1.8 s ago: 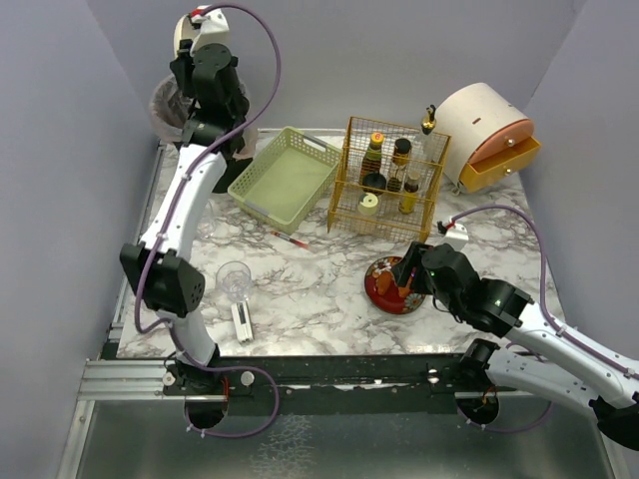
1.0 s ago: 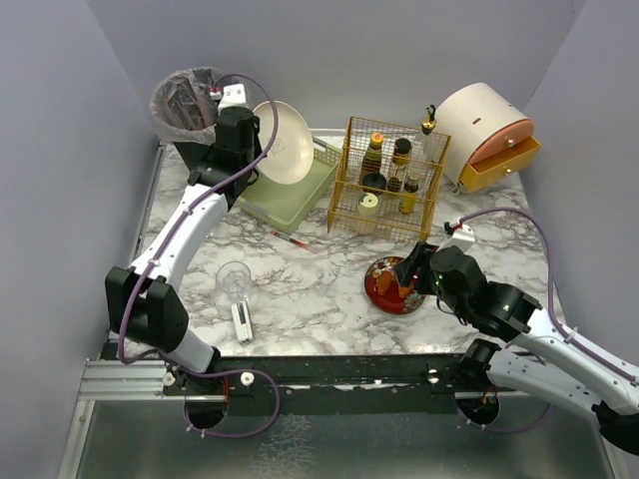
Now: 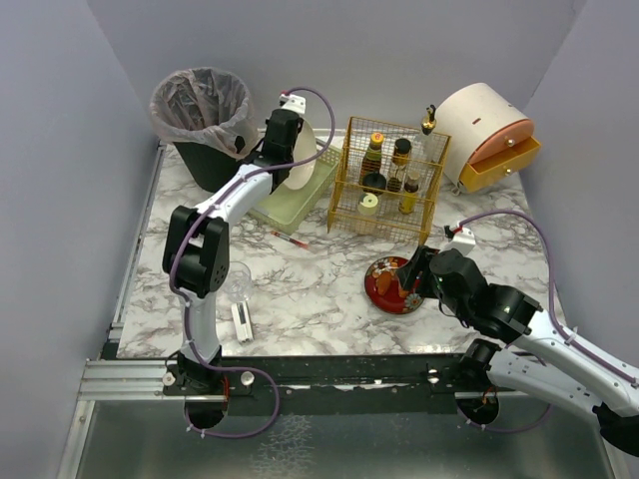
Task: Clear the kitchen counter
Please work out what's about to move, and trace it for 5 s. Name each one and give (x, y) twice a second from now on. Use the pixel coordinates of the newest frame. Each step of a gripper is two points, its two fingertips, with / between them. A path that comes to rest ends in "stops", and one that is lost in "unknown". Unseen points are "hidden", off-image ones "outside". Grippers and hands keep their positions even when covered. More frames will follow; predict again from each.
cream plate: (298, 156) (304, 159) (304, 172) stops
red floral plate: (395, 285) (395, 285) (395, 285) (395, 285) (395, 285) (395, 285) (395, 285) (394, 285) (391, 283) (386, 284) (377, 288)
orange chicken wing: (383, 282) (383, 282) (383, 282) (383, 282) (383, 282) (383, 282) (383, 282) (382, 282) (379, 280) (373, 281) (362, 287)
orange chicken wing: (404, 285) (404, 285) (404, 285) (404, 285) (404, 285) (404, 285) (404, 285) (403, 285) (400, 283) (393, 284) (379, 287)
robot's left gripper: (273, 141)/(276, 141) (278, 143)/(283, 145) (272, 151)/(290, 157) (269, 136)/(296, 140) (251, 151)/(284, 152) (251, 174)/(283, 174) (253, 181)/(285, 180) (254, 184)/(286, 183) (259, 189)/(290, 186) (269, 197)/(299, 194) (282, 216)/(310, 212)
robot's right gripper: (399, 270)/(420, 273) (399, 270)/(421, 273) (399, 270)/(421, 273) (399, 271)/(421, 274) (395, 279)/(417, 282) (407, 282)/(427, 289) (421, 285)/(435, 294) (418, 289)/(427, 296) (415, 289)/(418, 292) (416, 290)/(418, 291) (408, 290)/(409, 291)

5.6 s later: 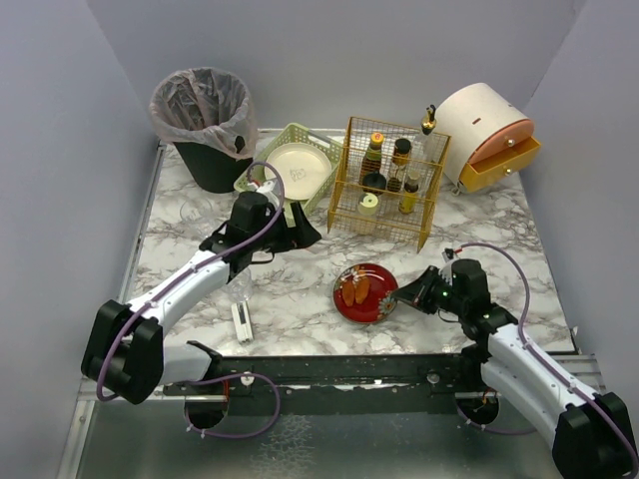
red floral plate: (365, 293) (362, 284) (361, 275) (362, 270) (362, 265) (363, 264) (364, 263) (357, 263) (324, 205) (280, 150) (242, 121)
orange chicken wing: (347, 293) (343, 282) (342, 272) (343, 267) (343, 262) (347, 261) (350, 261) (344, 262) (314, 208) (275, 159) (241, 132)
orange chicken wing: (361, 290) (358, 281) (357, 272) (358, 266) (358, 261) (362, 261) (365, 261) (360, 263) (343, 213) (302, 158) (264, 127)
robot's left gripper: (295, 240)/(321, 237) (307, 256)/(329, 253) (316, 258)/(332, 253) (319, 263)/(331, 258) (326, 264)/(332, 261) (335, 264)/(340, 262) (341, 260)/(342, 260) (334, 262)/(334, 261) (304, 209)/(305, 209) (253, 151)/(253, 151) (206, 114)/(207, 113)
robot's right gripper: (393, 293)/(394, 294) (389, 288)/(390, 288) (389, 280)/(389, 281) (391, 269)/(391, 270) (391, 270)/(391, 271) (390, 269)/(391, 270) (393, 272)/(393, 272) (402, 263)/(412, 270) (410, 258)/(426, 268) (409, 258)/(431, 271) (408, 259)/(430, 273)

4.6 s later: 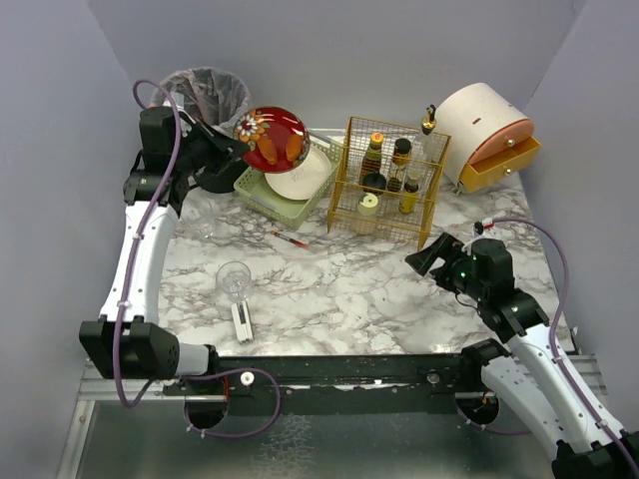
red floral plate: (272, 140) (236, 118) (203, 99) (184, 98) (188, 103) (193, 99) (190, 78) (227, 82) (284, 122) (290, 143) (294, 159)
orange chicken wing: (268, 150) (235, 128) (205, 108) (190, 110) (187, 116) hidden hidden hidden hidden hidden hidden
orange chicken wing: (294, 147) (258, 123) (225, 103) (205, 106) (198, 114) hidden hidden hidden hidden hidden hidden
robot's left gripper: (246, 146)/(246, 145) (198, 111)/(199, 110) (175, 95)/(176, 95) (156, 108)/(157, 107) (165, 104)/(166, 103) (174, 108)/(175, 108) (160, 75)/(161, 75) (204, 83)/(205, 83) (260, 125)/(260, 125) (273, 148)/(274, 148) (279, 154)/(279, 154)

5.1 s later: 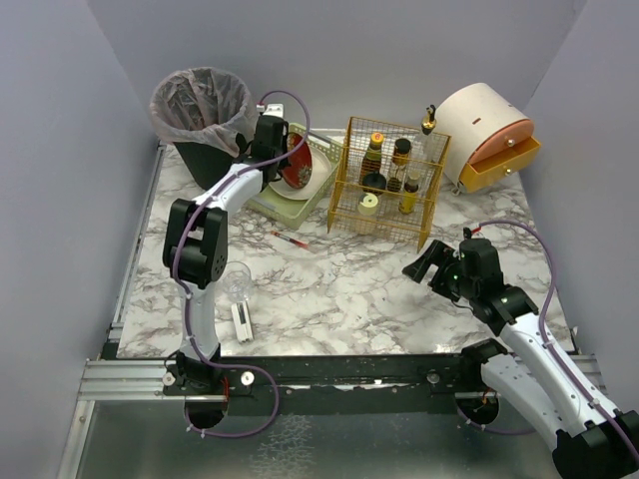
red floral plate: (295, 161) (304, 171) stops
robot's left gripper: (279, 156)/(279, 156) (276, 156)/(284, 155) (274, 159)/(285, 159) (265, 139)/(283, 137) (239, 169)/(265, 164) (225, 234)/(254, 225) (226, 261)/(257, 248) (227, 265)/(259, 252) (231, 273)/(260, 261) (242, 270)/(254, 265) (248, 268)/(251, 267)

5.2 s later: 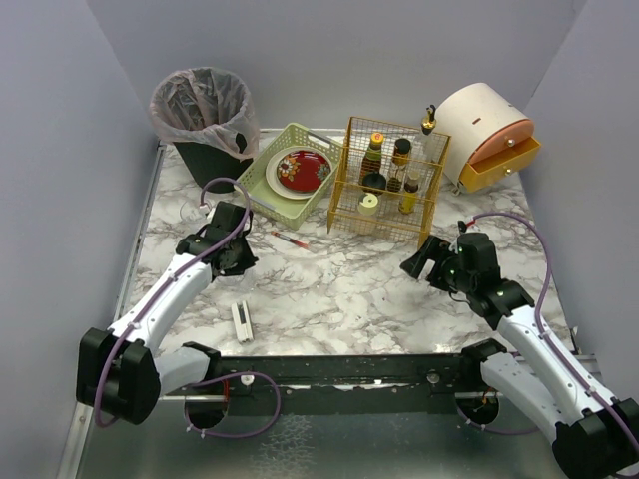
clear drinking glass: (241, 272) (276, 230) (299, 212) (315, 207) (330, 202) (336, 201) (336, 202) (346, 205) (366, 210) (386, 219) (395, 227)
robot's left gripper: (249, 265)/(251, 264) (274, 223)/(276, 222) (301, 200)/(302, 200) (325, 202)/(325, 202) (326, 197)/(327, 197) (326, 196)/(326, 196) (326, 199)/(327, 199) (326, 201)/(326, 201) (301, 192)/(324, 190) (282, 192)/(316, 194) (284, 189)/(315, 195)
robot's right gripper: (403, 265)/(428, 275) (388, 247)/(406, 255) (378, 214)/(381, 222) (360, 202)/(359, 210) (355, 202)/(354, 210) (351, 203)/(348, 209) (351, 202)/(347, 209) (350, 203)/(348, 209) (363, 202)/(373, 205) (389, 220)/(407, 222) (395, 235)/(414, 237)

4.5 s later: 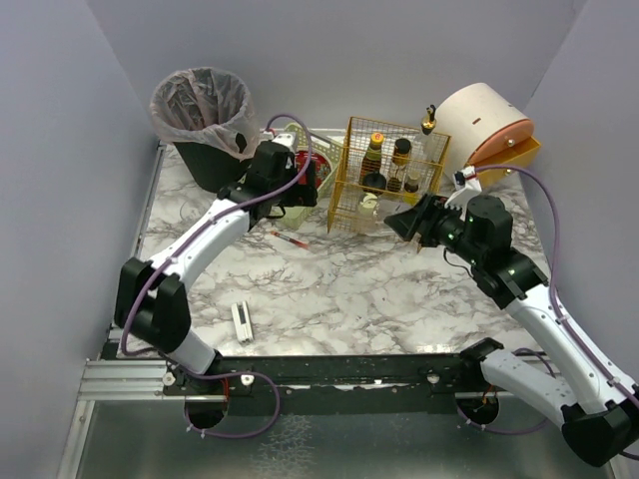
cream plate: (299, 172) (298, 173) (297, 177) (295, 187) (293, 198) stops
red floral plate: (304, 171) (303, 172) (302, 175) (299, 184) (296, 194) stops
clear drinking glass: (385, 219) (394, 226) (402, 233) (404, 235) (407, 236) (392, 225) (331, 215) (301, 205) (288, 205) (286, 219) (286, 220)
green plastic basket: (290, 175) (289, 176) (288, 179) (287, 190) (286, 200) stops
red pen: (290, 239) (290, 239) (289, 241) (286, 247) (283, 254) stops
robot's left gripper: (283, 192)/(316, 194) (285, 187)/(315, 194) (285, 212)/(315, 218) (303, 238)/(333, 244) (299, 226)/(332, 231) (237, 185)/(273, 181) (202, 210)/(240, 203) (169, 236)/(207, 222) (163, 239)/(202, 224) stops
robot's right gripper: (388, 219)/(406, 221) (394, 235)/(414, 237) (394, 237)/(414, 239) (398, 240)/(417, 242) (401, 241)/(422, 243) (389, 227)/(410, 226) (326, 218)/(348, 210) (296, 208)/(315, 195) (287, 212)/(304, 197) (287, 229)/(300, 212) (286, 231)/(299, 214)

